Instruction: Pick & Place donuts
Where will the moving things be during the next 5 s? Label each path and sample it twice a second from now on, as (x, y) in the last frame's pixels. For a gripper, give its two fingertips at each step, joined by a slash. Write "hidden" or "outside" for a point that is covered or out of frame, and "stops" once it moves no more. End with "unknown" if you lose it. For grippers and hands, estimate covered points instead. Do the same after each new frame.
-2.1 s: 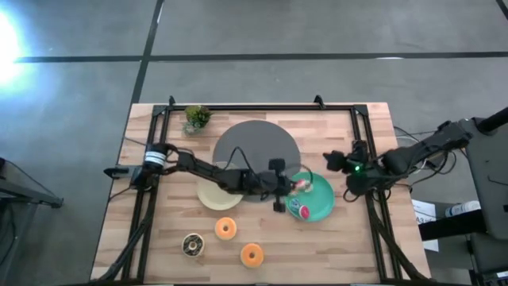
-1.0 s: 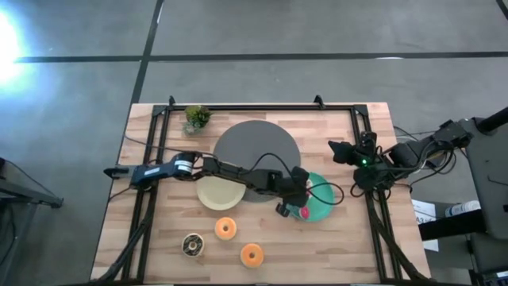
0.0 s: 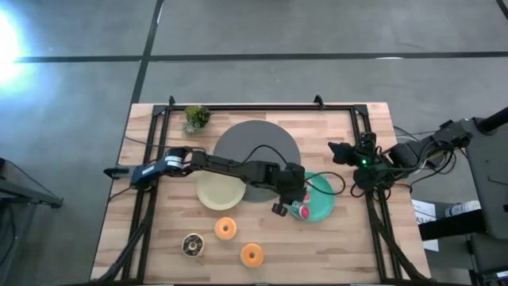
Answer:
lilac frosted donut with orange base: (252, 255) (252, 255) (252, 255) (252, 255) (252, 255) (252, 255) (252, 255) (252, 253) (252, 250) (252, 246) (250, 219)
robot's left gripper: (300, 193)/(298, 198) (273, 189)/(272, 194) (233, 182)/(233, 186) (218, 180)/(218, 184) (216, 182)/(216, 186) (215, 182)/(216, 186) (215, 182)/(215, 186) (215, 181)/(216, 185) stops
robot's right gripper: (329, 143)/(335, 144) (318, 173)/(324, 170) (294, 213)/(299, 207) (273, 240)/(274, 232) (270, 263)/(265, 252) (262, 264)/(256, 252) (263, 270)/(255, 260) (261, 264)/(253, 254) (256, 264)/(248, 255) (255, 258)/(251, 250) (247, 224)/(247, 224)

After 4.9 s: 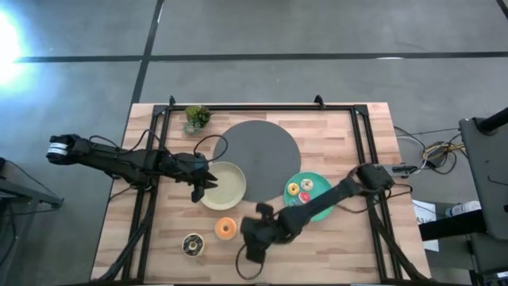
lilac frosted donut with orange base: (250, 226) (251, 172) (246, 154) (245, 151) (244, 149) (243, 148) (242, 149) (241, 151) (239, 153) (232, 157) (223, 167)
robot's left gripper: (217, 180)/(217, 184) (214, 149)/(216, 154) (227, 156)/(230, 161) (235, 157)/(239, 166) (236, 153)/(241, 161) (233, 148)/(239, 155) (237, 152)/(242, 160) (238, 150)/(243, 158) (239, 156)/(239, 156) (231, 160)/(231, 160) (218, 168)/(219, 168)
robot's right gripper: (248, 233)/(248, 232) (248, 172)/(248, 172) (247, 150)/(247, 150) (246, 144)/(246, 144) (245, 146)/(245, 146) (244, 148)/(244, 148) (244, 148)/(244, 148) (242, 149)/(243, 149) (241, 154)/(242, 158) (262, 165)/(267, 166) (287, 157)/(294, 156)

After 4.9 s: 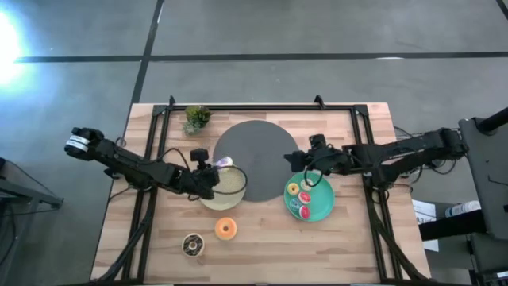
lilac frosted donut with orange base: (223, 164) (222, 172) (220, 177) (219, 180) (218, 184) stops
chocolate frosted donut: (193, 245) (193, 245) (193, 245) (193, 245) (193, 245) (193, 245) (193, 245) (193, 245) (193, 244) (196, 227) hidden
robot's left gripper: (220, 168)/(220, 168) (219, 175)/(219, 176) (218, 176)/(218, 183) (204, 203)/(203, 211) (194, 233)/(194, 241) (192, 236)/(192, 244) (192, 234)/(193, 242) (192, 237)/(193, 245) (193, 238)/(193, 245) (195, 227)/(195, 228) (208, 191)/(208, 192)
robot's right gripper: (284, 157)/(291, 156) (288, 166)/(294, 164) (287, 168)/(293, 165) (283, 175)/(288, 170) (280, 183)/(285, 177) stops

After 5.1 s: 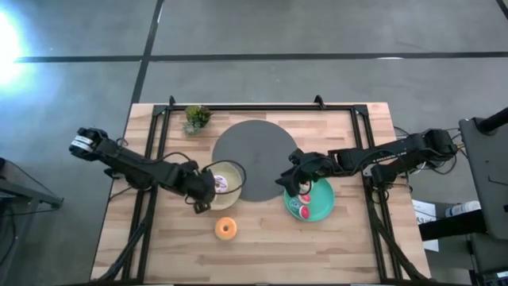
lilac frosted donut with orange base: (217, 184) (220, 179) (228, 164) (230, 155) (231, 155) (230, 155) (231, 155) (231, 154) (228, 155) stops
chocolate frosted donut: hidden (210, 190) (218, 177) (224, 169) (221, 165) (218, 165) (220, 164) (222, 162) (219, 163) (219, 165) (217, 161)
cream plate: (217, 186) (220, 180) (228, 166) (231, 156) stops
round gray placemat: (256, 160) (256, 160) (261, 154) (266, 150) stops
robot's left gripper: (207, 189)/(207, 189) (209, 190)/(209, 191) (217, 172)/(218, 172) (226, 164)/(226, 164) (223, 158)/(224, 158) (218, 156)/(221, 162) (219, 152)/(222, 158) (221, 151)/(224, 158) (220, 153)/(223, 159) (217, 146)/(220, 153) (217, 152)/(221, 158)
robot's right gripper: (276, 182)/(281, 176) (274, 176)/(280, 171) (274, 176)/(280, 171) (274, 174)/(280, 169) (274, 172)/(280, 167) (274, 171)/(280, 166) (254, 167)/(259, 161) (234, 166)/(238, 160) (222, 160)/(225, 158) (232, 150)/(235, 148) (234, 151)/(237, 148)

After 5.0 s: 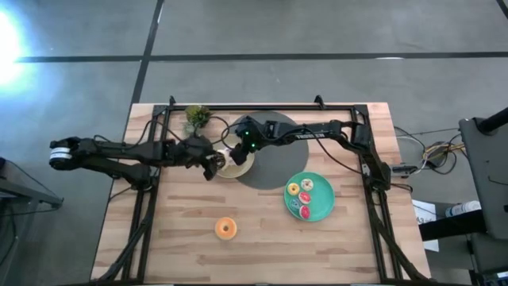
robot's left gripper: (217, 152)/(221, 158) (219, 160)/(222, 165) (212, 163)/(216, 168) (212, 164)/(216, 169) (216, 165)/(219, 170) (214, 192)/(214, 199) (213, 190)/(214, 195) (208, 173)/(209, 178) (207, 178)/(207, 183) stops
robot's right gripper: (234, 151)/(237, 148) (235, 154)/(237, 152) (226, 154)/(228, 153) (232, 147)/(233, 145) (231, 143)/(232, 141) (248, 176)/(246, 171) (247, 202)/(242, 193) (241, 233)/(235, 224) (231, 237)/(227, 227) (230, 244)/(226, 234) (229, 241)/(226, 231)

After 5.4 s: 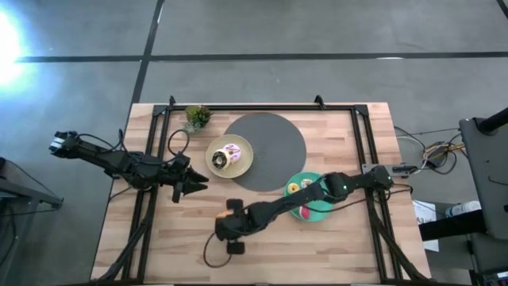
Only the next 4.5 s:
orange donut: (225, 220) (227, 190) (236, 168) (239, 161) (240, 159) (240, 156) (239, 158) (238, 160) stops
robot's left gripper: (207, 180)/(206, 185) (205, 183)/(204, 188) (202, 179)/(199, 185) (202, 163)/(203, 168) (203, 160)/(204, 165) stops
robot's right gripper: (226, 229)/(226, 227) (225, 194)/(225, 194) (233, 166)/(233, 166) (236, 160)/(236, 160) (235, 154)/(237, 154) (241, 140)/(244, 138) (244, 147)/(246, 141) (241, 150)/(242, 143) (239, 146)/(240, 138) (238, 159)/(239, 152)

